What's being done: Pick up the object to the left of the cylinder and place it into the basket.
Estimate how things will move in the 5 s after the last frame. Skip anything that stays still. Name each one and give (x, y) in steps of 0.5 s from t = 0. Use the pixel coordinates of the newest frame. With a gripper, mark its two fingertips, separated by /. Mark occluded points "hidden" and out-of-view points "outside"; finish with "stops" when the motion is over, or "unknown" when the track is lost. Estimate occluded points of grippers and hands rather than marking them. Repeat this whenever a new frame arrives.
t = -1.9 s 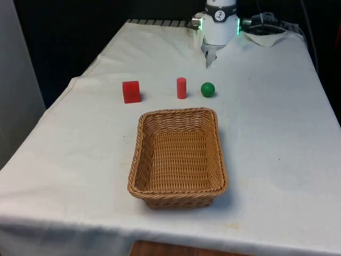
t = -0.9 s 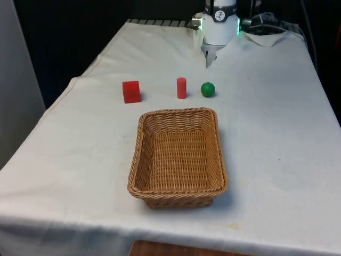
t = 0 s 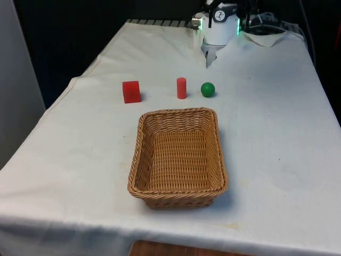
black two-finger gripper: (209, 27)/(247, 28) (210, 40)/(246, 41) (206, 53)/(240, 54) (201, 65)/(234, 68) (197, 78)/(228, 81) (193, 82)/(223, 85) (189, 85)/(219, 90) (187, 87)/(217, 92) (187, 88)/(218, 93) (193, 90)/(219, 94) (199, 92)/(221, 95)

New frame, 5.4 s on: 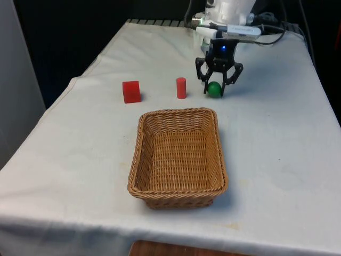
green ball: (214, 89) (214, 83) (213, 80) (212, 77) (204, 91) (196, 106) (188, 119) (178, 126) (168, 132) (160, 134) (158, 131)
black two-finger gripper: (205, 93)/(222, 96) (205, 88)/(222, 90) (202, 85)/(221, 88) (200, 82)/(221, 86) (192, 96)/(213, 101) (184, 111)/(205, 116) (176, 124)/(199, 130) (167, 130)/(197, 138) (159, 136)/(196, 147) (154, 140)/(194, 151) (154, 140)/(194, 151)

